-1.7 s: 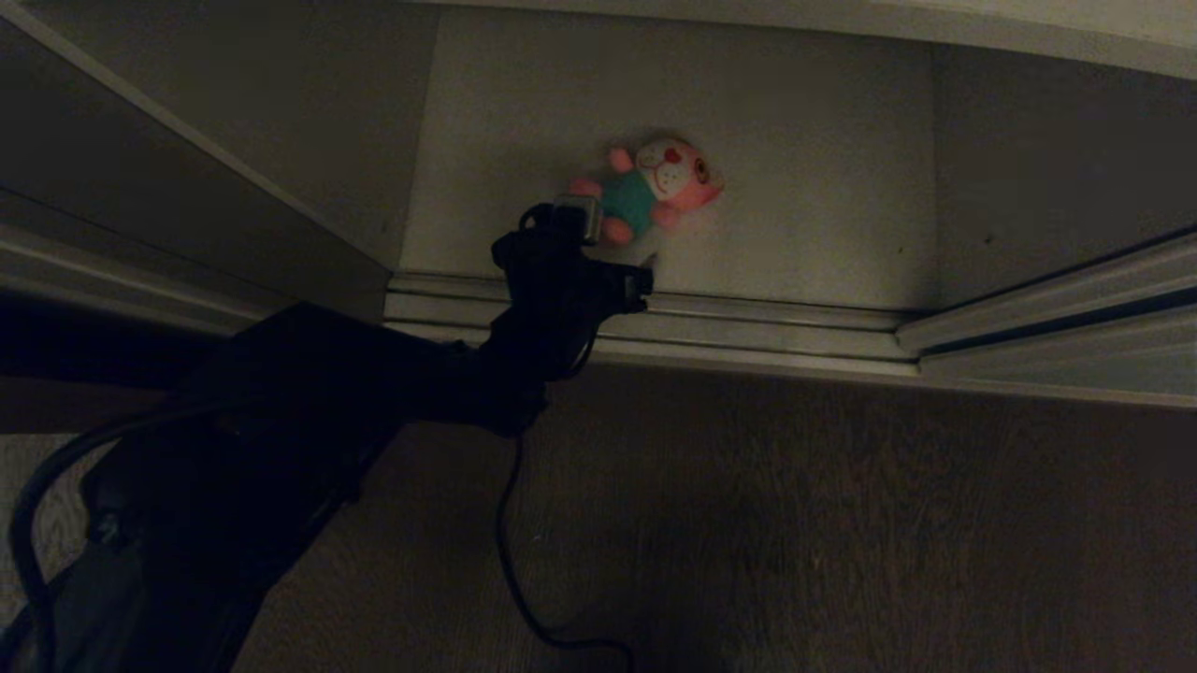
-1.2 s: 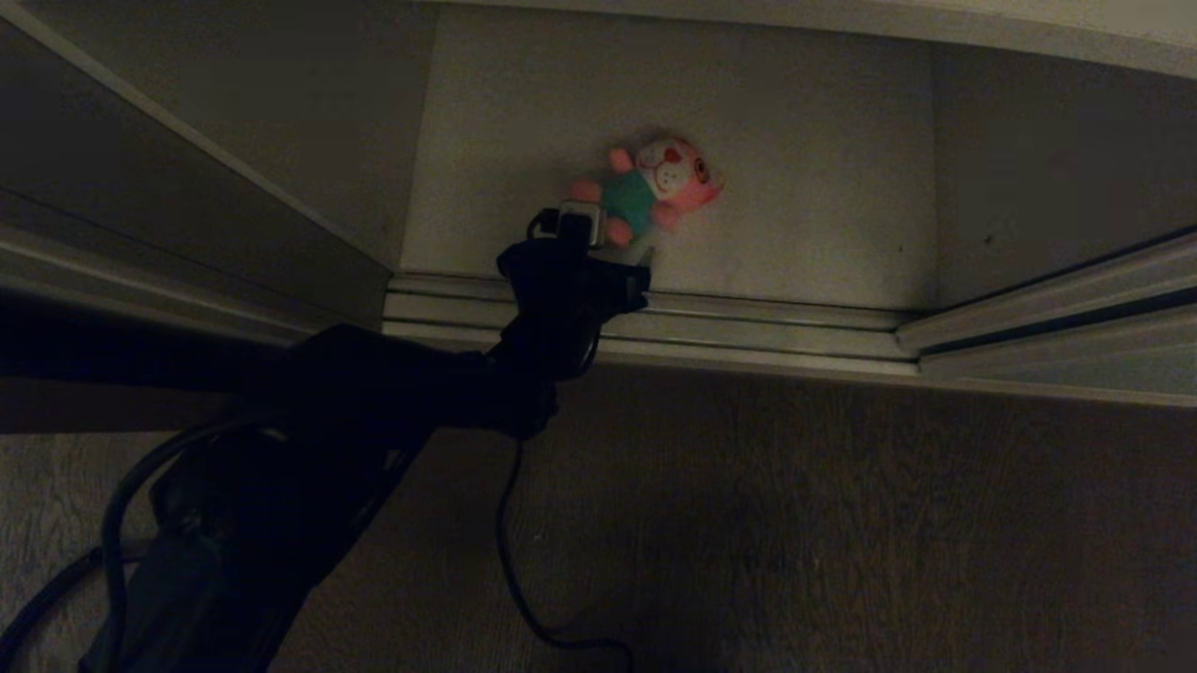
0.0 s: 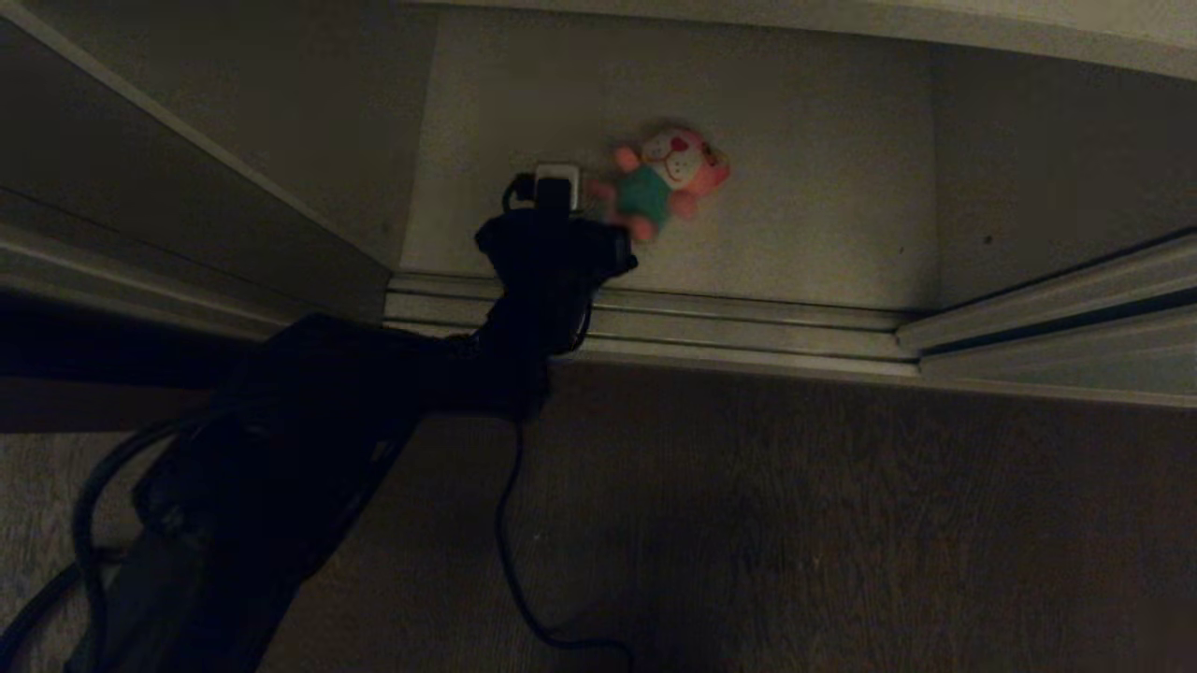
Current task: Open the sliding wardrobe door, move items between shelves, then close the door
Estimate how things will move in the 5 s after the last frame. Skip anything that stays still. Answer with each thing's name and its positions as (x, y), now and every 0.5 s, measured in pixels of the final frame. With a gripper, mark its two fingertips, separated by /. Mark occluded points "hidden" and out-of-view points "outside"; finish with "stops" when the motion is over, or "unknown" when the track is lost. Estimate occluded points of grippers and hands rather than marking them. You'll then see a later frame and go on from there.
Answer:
pink plush toy with teal shirt: (660, 179) (660, 179) (660, 179) (660, 179) (661, 189) (663, 199) (664, 209) (666, 219) (668, 215) (669, 209) (671, 203)
pale green sliding wardrobe door: (1094, 353) (1094, 353) (1094, 353) (1094, 353) (1093, 368) (1092, 383) (1090, 398) (1085, 413) stops
robot's left gripper: (601, 203)/(602, 204) (586, 195)/(596, 196) (580, 209)/(634, 214) (587, 220)/(659, 230) (585, 216)/(664, 223) (584, 223)/(665, 230) (598, 242)/(677, 250) (608, 264)/(685, 271) (618, 270)/(692, 279) (617, 248)/(692, 258) (638, 256)/(667, 260)

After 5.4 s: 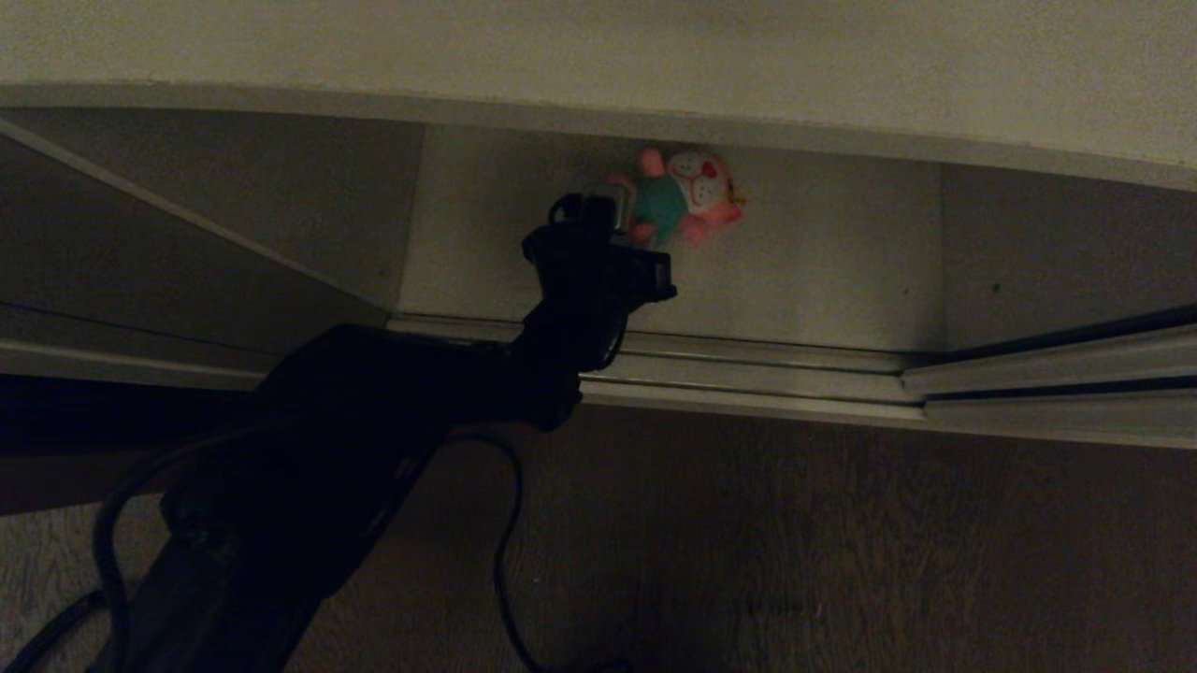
pink plush toy with teal shirt: (673, 198) (669, 201) (654, 272) (626, 293) (608, 290) (590, 297) (563, 335) (531, 378) (504, 403) (507, 362) (528, 301)
pale green sliding wardrobe door: (1085, 413) (1085, 413) (1085, 413) (1085, 412) (1089, 373) (1094, 337) (1092, 346) (1086, 350) (1081, 355) (1076, 362) (1074, 365)
robot's left gripper: (645, 234)/(648, 234) (638, 229)/(642, 229) (619, 291)/(623, 291) (582, 319)/(587, 320) (566, 314)/(571, 314) (547, 336)/(551, 337) (510, 362)/(515, 364) (460, 427)/(465, 428) (431, 442)/(437, 444) (431, 387)/(436, 389) (434, 285)/(440, 287)

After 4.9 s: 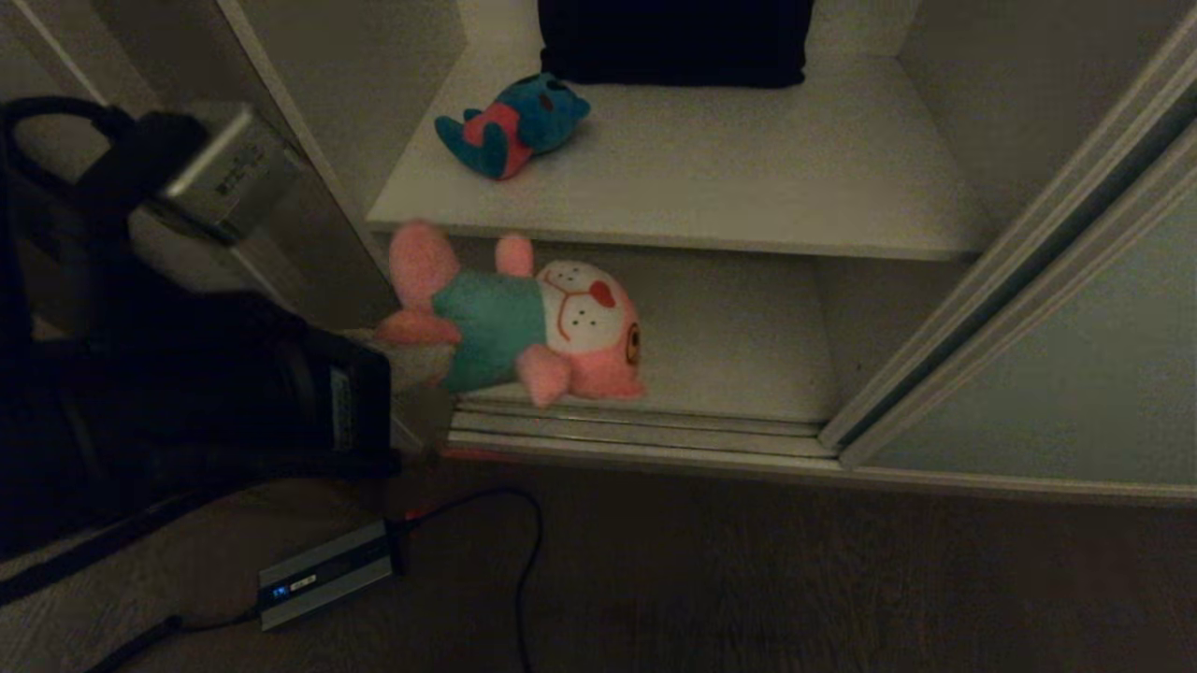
pink plush toy with teal shirt: (514, 320) (563, 250) (613, 180) (647, 149) (644, 175) (641, 178) (641, 178) (641, 178) (641, 177) (642, 174) (645, 156)
robot's left gripper: (434, 341)/(440, 343) (489, 149)/(495, 149) (594, 93)/(599, 92) (622, 181)/(626, 180) (602, 179)/(638, 176) (569, 128)/(643, 115) (549, 130)/(649, 110) (541, 258)/(584, 256) (592, 295)/(594, 295) (604, 204)/(605, 204) (609, 175)/(610, 175)

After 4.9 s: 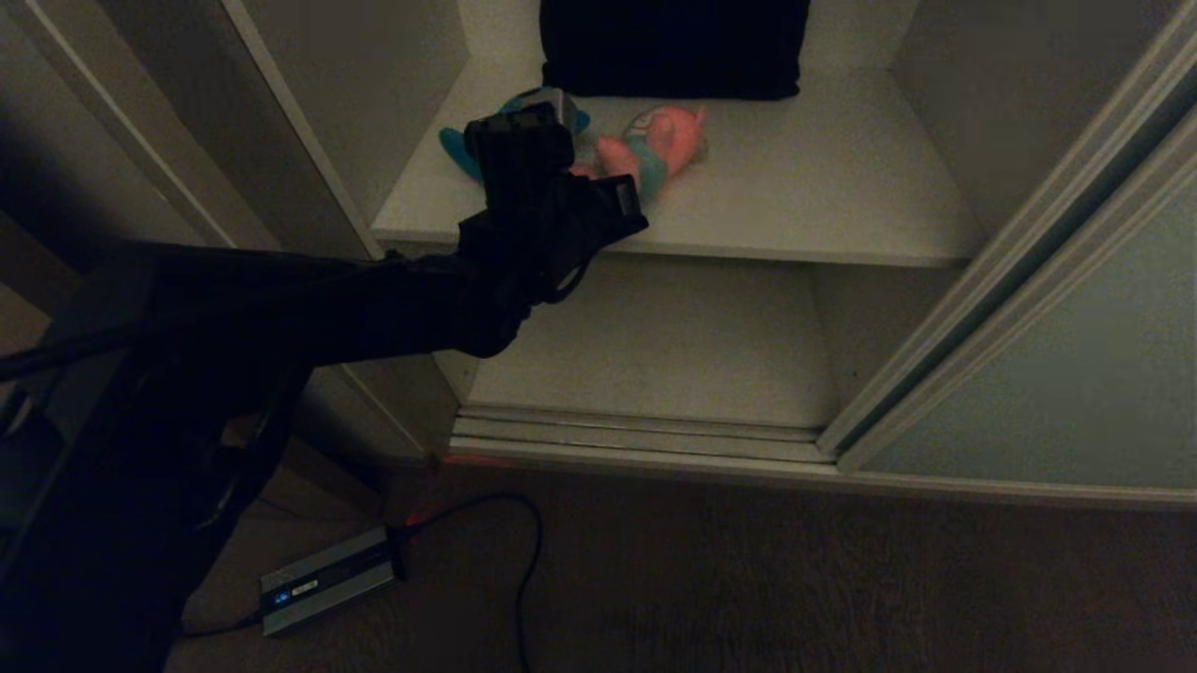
pink plush toy with teal shirt: (643, 157) (653, 151) (677, 159) (674, 164) (670, 165) (672, 167) (673, 168) (673, 168) (673, 171) (672, 177) (672, 183)
robot's left gripper: (609, 181)/(610, 181) (633, 171)/(634, 171) (665, 169)/(667, 169) (656, 209)/(658, 209) (447, 275)/(448, 275) (25, 483)/(28, 483) outside outside stops

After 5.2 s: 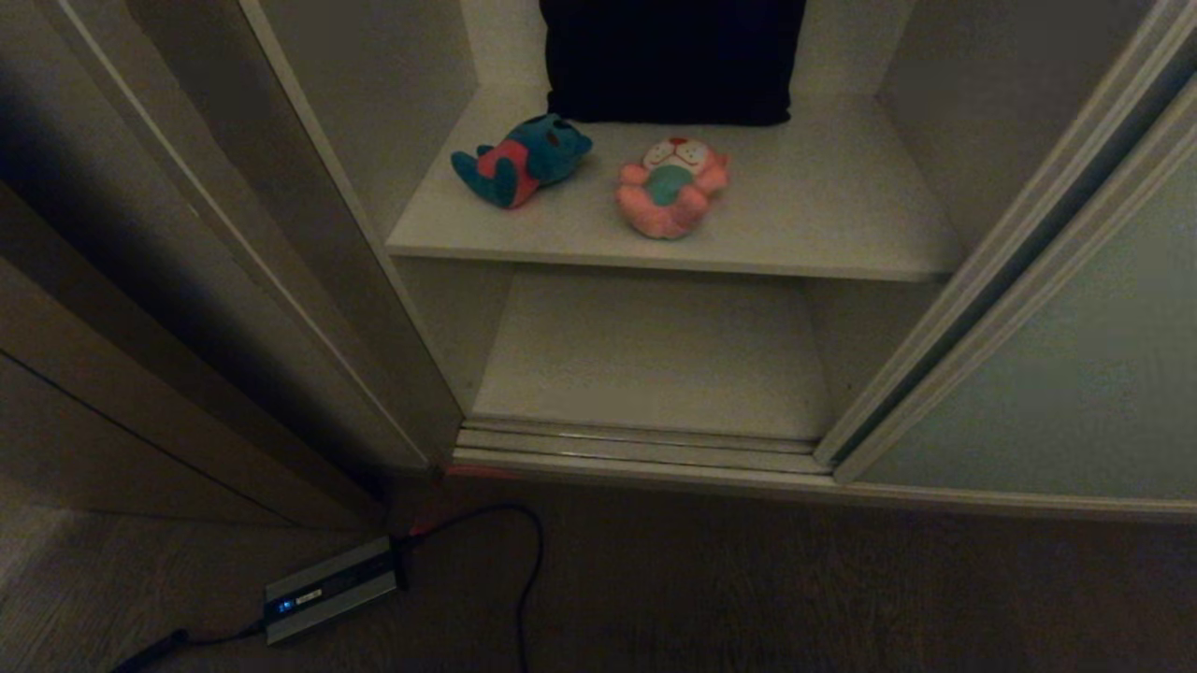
robot's right gripper: outside outside outside outside outside outside outside outside outside (1176, 203)/(1177, 204) (1178, 210)/(1179, 211)

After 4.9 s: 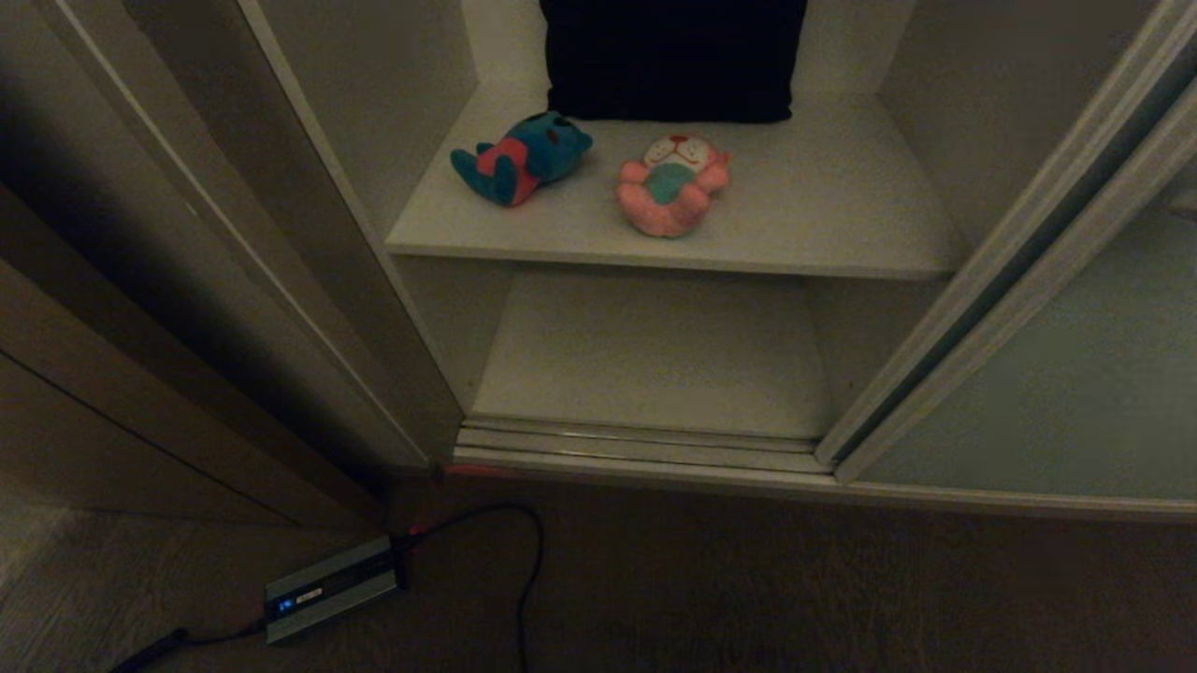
pale green sliding wardrobe door: (1072, 363) (1071, 362) (1066, 357) (1049, 321) (1002, 282) (933, 255) (862, 239) (790, 222) (766, 217) (745, 214) (729, 211)
robot's right gripper: (1179, 209)/(1181, 210) (1156, 215)/(1157, 216) (1120, 214)/(1121, 215) (1048, 202)/(1049, 203) (927, 229)/(928, 229) (1052, 226)/(1053, 226) outside outside outside outside outside

